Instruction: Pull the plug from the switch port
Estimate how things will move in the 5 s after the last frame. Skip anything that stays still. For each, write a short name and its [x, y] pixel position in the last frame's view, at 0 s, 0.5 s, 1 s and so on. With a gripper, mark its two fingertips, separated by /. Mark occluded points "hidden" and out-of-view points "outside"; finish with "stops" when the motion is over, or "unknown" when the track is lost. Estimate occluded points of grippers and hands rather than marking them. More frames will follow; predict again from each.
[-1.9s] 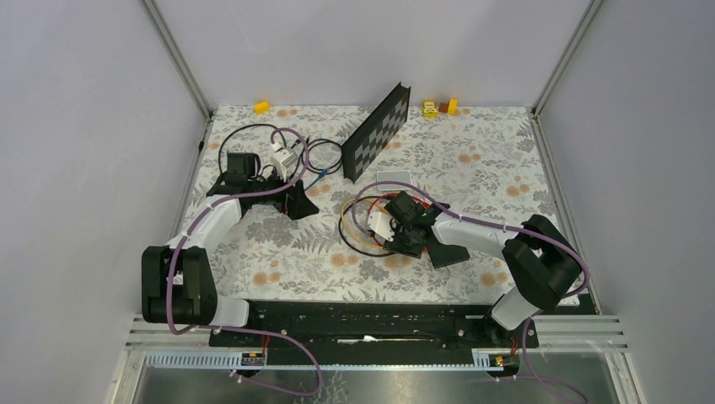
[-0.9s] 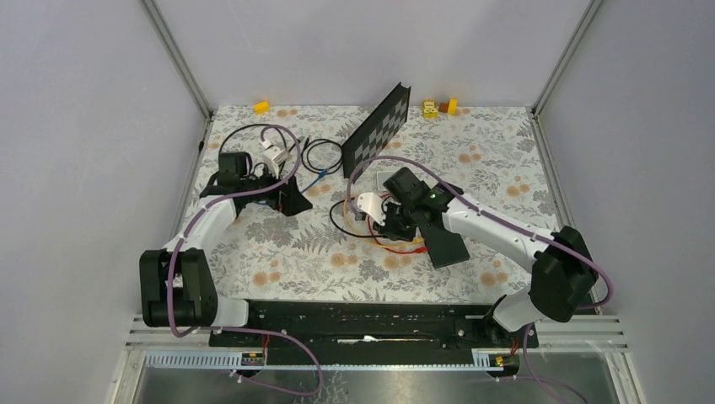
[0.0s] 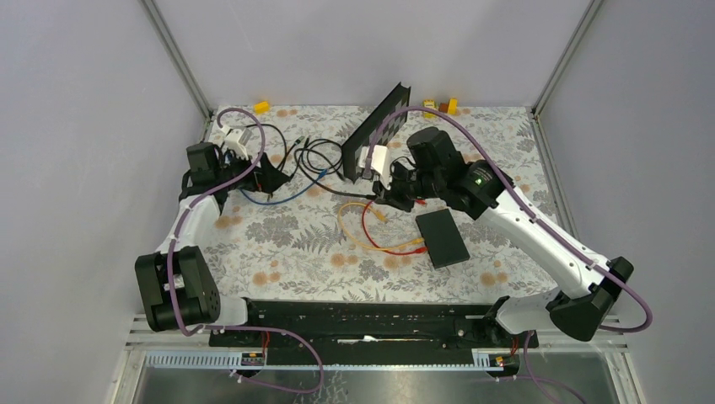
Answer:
short black cable: [338, 182] [403, 139] [427, 150] [448, 160] stops
robot's left gripper: [268, 172]/[288, 176] [257, 164]/[280, 168] [261, 166]/[282, 173] [266, 172]/[287, 184] [307, 187]/[323, 208] [342, 205]/[353, 229] [392, 220]/[399, 241] [411, 233]/[425, 241] [415, 236]/[428, 239] stops
robot's right gripper: [375, 199]/[376, 196] [443, 160]/[445, 157] [460, 168]/[462, 166] [453, 191]/[457, 186] [445, 197]/[468, 180] [446, 214]/[471, 199] [447, 239]/[469, 224] [447, 241]/[463, 230] [448, 242]/[461, 233] [449, 247]/[463, 237] [449, 251]/[461, 242]

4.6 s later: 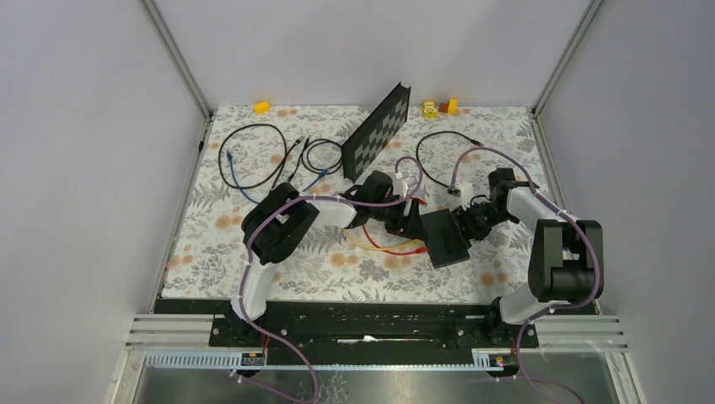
robot's right gripper: [449, 249]/[462, 239] [449, 251]/[461, 242] [448, 252]/[460, 243] [448, 253]/[459, 245] [448, 253]/[459, 245] [447, 253]/[458, 245] [446, 252]/[457, 245] [446, 252]/[456, 245] [446, 249]/[457, 242] [448, 247]/[460, 239] [451, 234]/[468, 224]

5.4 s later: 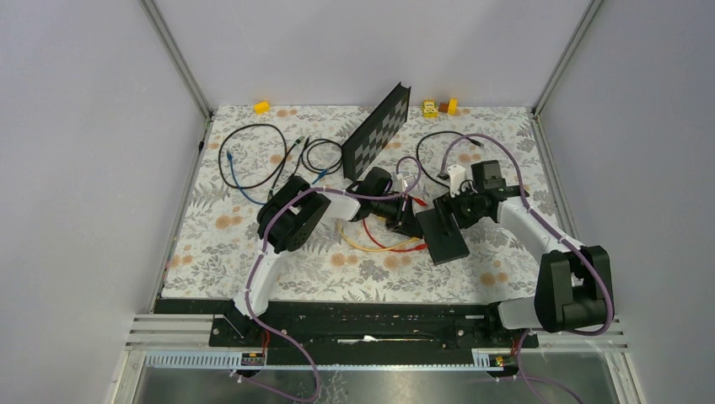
robot's left gripper: [420, 235]/[421, 235] [421, 235]/[422, 235] [420, 235]/[421, 235] [420, 235]/[421, 235] [420, 235]/[421, 235] [420, 235]/[421, 235] [420, 235]/[421, 235] [419, 233]/[419, 233] [418, 233]/[419, 233] [411, 229]/[412, 230] [396, 224]/[404, 230]
robot's right gripper: [438, 230]/[457, 219] [430, 222]/[451, 210] [425, 227]/[446, 214] [423, 231]/[445, 217] [423, 236]/[444, 221] [425, 239]/[447, 223] [427, 236]/[449, 222] [428, 234]/[451, 220] [428, 233]/[451, 220] [428, 225]/[451, 212] [428, 225]/[451, 211]

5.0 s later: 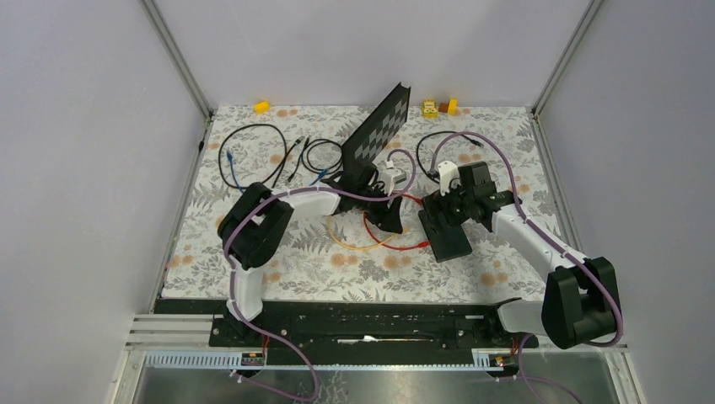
yellow ethernet cable: [366, 227] [366, 227] [366, 227] [366, 227] [366, 227] [341, 235] [328, 223] [343, 220] [364, 217] [381, 210] [414, 186]
robot's left gripper: [393, 223]/[402, 231] [335, 210]/[351, 222] [316, 222]/[331, 231] [323, 222]/[338, 229] [327, 222]/[336, 228] [321, 219]/[321, 219] [300, 199]/[300, 199] [325, 189]/[325, 189] [353, 190]/[353, 190] [356, 191]/[356, 191] [345, 167]/[364, 192]
robot's right gripper: [428, 225]/[451, 211] [430, 223]/[452, 207] [430, 223]/[453, 207] [430, 223]/[453, 207] [430, 223]/[453, 207] [430, 224]/[453, 208] [424, 211]/[445, 194] [397, 200]/[412, 183] [373, 202]/[382, 188] [375, 197]/[375, 197] [431, 161]/[431, 161]

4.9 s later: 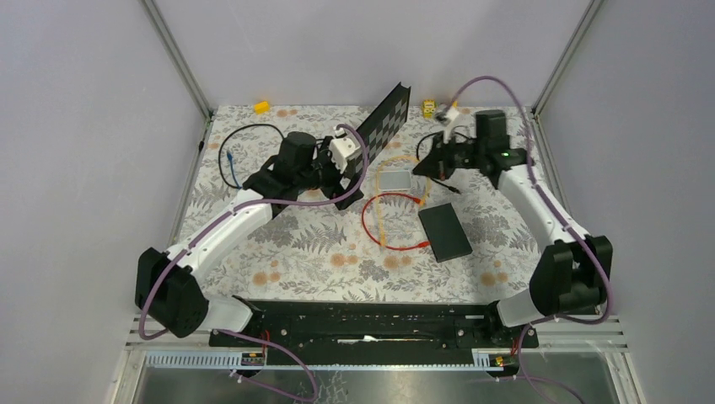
yellow ethernet cable: [402, 196] [460, 146] [458, 144] [460, 147] [467, 153] stops
robot's left gripper: [345, 170]/[363, 195] [345, 168]/[363, 193] [344, 170]/[363, 195] [344, 172]/[363, 196] [339, 173]/[359, 195] [341, 189]/[360, 210] [362, 214]/[376, 232] [396, 235]/[408, 251] [415, 241]/[429, 249] [422, 243]/[432, 246] [421, 243]/[430, 243]
robot's right gripper: [414, 170]/[414, 170] [481, 126]/[481, 126] [480, 127]/[480, 127] [481, 128]/[490, 133] [483, 136]/[504, 143] [481, 166]/[507, 165] [470, 226]/[493, 211] [462, 256]/[480, 238] [459, 259]/[474, 242] [458, 256]/[471, 241] [455, 255]/[467, 240]

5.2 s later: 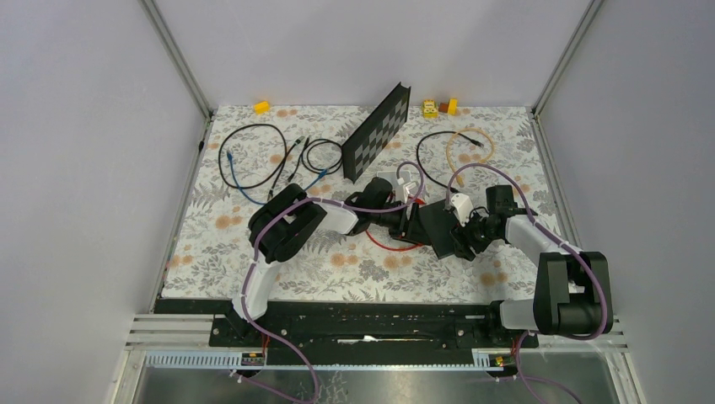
robot's right gripper: [455, 254]/[467, 240] [456, 254]/[467, 240] [456, 253]/[466, 240] [455, 256]/[465, 243] [455, 256]/[465, 243] [455, 256]/[465, 244] [456, 257]/[465, 244] [456, 256]/[466, 244] [456, 256]/[467, 241] [454, 253]/[470, 234] [440, 251]/[456, 228]

